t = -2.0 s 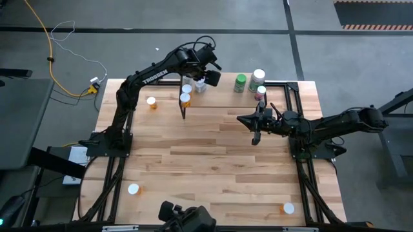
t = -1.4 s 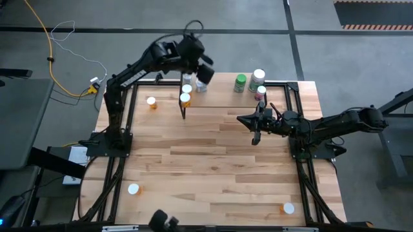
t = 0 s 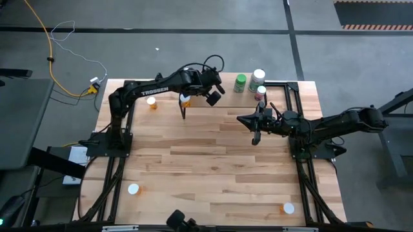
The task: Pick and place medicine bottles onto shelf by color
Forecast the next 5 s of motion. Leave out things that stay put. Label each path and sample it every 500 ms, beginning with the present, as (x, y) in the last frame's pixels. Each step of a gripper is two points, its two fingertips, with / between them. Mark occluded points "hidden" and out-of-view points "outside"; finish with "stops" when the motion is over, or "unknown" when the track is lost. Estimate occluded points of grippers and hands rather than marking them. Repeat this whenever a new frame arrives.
robot's left gripper: (206, 86)/(206, 86) (202, 77)/(202, 77) (213, 76)/(213, 76) (218, 105)/(218, 105) (188, 128)/(188, 128) (176, 125)/(176, 125) stops
robot's right gripper: (237, 118)/(237, 118) (237, 118)/(237, 118) (237, 118)/(237, 118) (236, 118)/(236, 118) (236, 118)/(236, 118) (236, 118)/(236, 118) (235, 126)/(235, 121) (231, 139)/(231, 125) (272, 169)/(283, 161) (285, 200)/(299, 197) (285, 210)/(299, 205)

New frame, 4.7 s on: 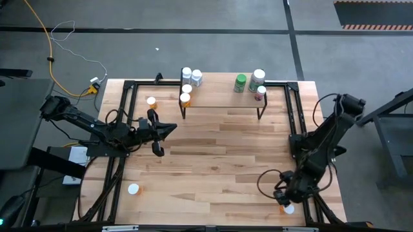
orange pill bottle with white cap: (286, 208) (286, 208) (286, 208) (286, 208) (287, 208) (283, 208) (259, 199) (228, 160) (217, 115) hidden hidden
robot's left gripper: (177, 125)/(177, 125) (177, 125)/(177, 125) (177, 125)/(177, 125) (177, 125)/(177, 125) (177, 125)/(177, 125) (177, 125)/(177, 125) (177, 125)/(177, 125) (177, 125)/(177, 125) (177, 126)/(177, 126) (177, 126)/(177, 126) (189, 123)/(189, 123)
robot's right gripper: (286, 206)/(300, 202) (284, 210)/(299, 205) (284, 213)/(298, 208) (284, 211)/(296, 207) (285, 210)/(294, 207) (286, 212)/(293, 208) (258, 204)/(263, 200) (235, 165)/(237, 158) (222, 114)/(227, 107) (222, 104)/(227, 99) (221, 104)/(226, 98)

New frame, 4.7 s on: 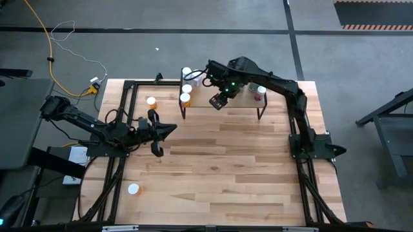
robot's left gripper: (177, 125)/(177, 125) (199, 114)/(199, 114) (211, 106)/(211, 106) (215, 103)/(215, 103) (218, 106)/(218, 106) (211, 97)/(211, 97) (215, 101)/(215, 101) (215, 101)/(215, 101) (215, 101)/(215, 101) (212, 100)/(212, 100) (209, 107)/(209, 107)
robot's right gripper: (221, 103)/(227, 98) (221, 104)/(226, 98) (222, 105)/(227, 99) (222, 105)/(226, 99) (222, 105)/(226, 99) (222, 105)/(226, 99) (222, 105)/(226, 99) (218, 103)/(222, 96) (215, 99)/(220, 92) stops

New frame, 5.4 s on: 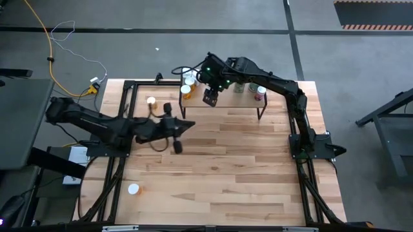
robot's left gripper: (195, 122)/(195, 122) (181, 127)/(181, 127) (181, 129)/(181, 129) (181, 129)/(181, 129) (181, 129)/(181, 129) (181, 129)/(181, 129) (181, 129)/(181, 129) (181, 129)/(181, 129) (181, 131)/(181, 131) (181, 131)/(181, 131) (182, 135)/(182, 135)
robot's right gripper: (206, 96)/(209, 88) (197, 93)/(201, 86) (199, 94)/(202, 88) (197, 91)/(200, 85) (197, 93)/(201, 86) (196, 93)/(200, 87) (196, 93)/(200, 86) (200, 96)/(205, 86) (212, 107)/(216, 96) (224, 130)/(225, 117) (227, 132)/(227, 119)

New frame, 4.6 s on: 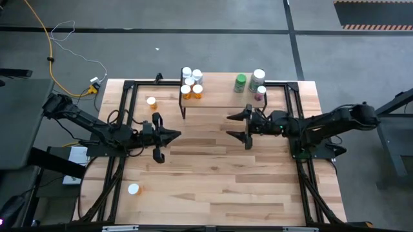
robot's left gripper: (181, 133)/(181, 133) (182, 135)/(182, 135) (182, 135)/(182, 135) (182, 135)/(182, 135) (182, 134)/(182, 135) (181, 128)/(183, 136) (181, 126)/(184, 141) (176, 153)/(175, 168) (145, 184)/(145, 200) (134, 184)/(137, 199) (132, 180)/(135, 195)

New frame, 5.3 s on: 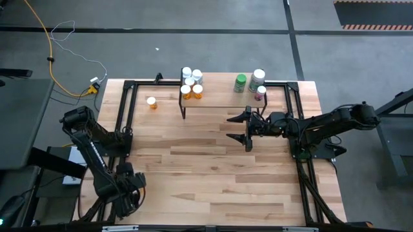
orange pill bottle with white cap: (136, 189) hidden hidden hidden hidden hidden (147, 188) (170, 159) (188, 121) (193, 104) (196, 97)
robot's left gripper: (134, 179)/(136, 194) (135, 182)/(136, 197) (136, 182)/(136, 197) (134, 181)/(135, 196) (134, 182)/(135, 195) (135, 183)/(136, 192) (141, 181)/(141, 191) (167, 159)/(166, 169) (184, 108)/(187, 117) (192, 98)/(195, 107) (191, 95)/(194, 103)

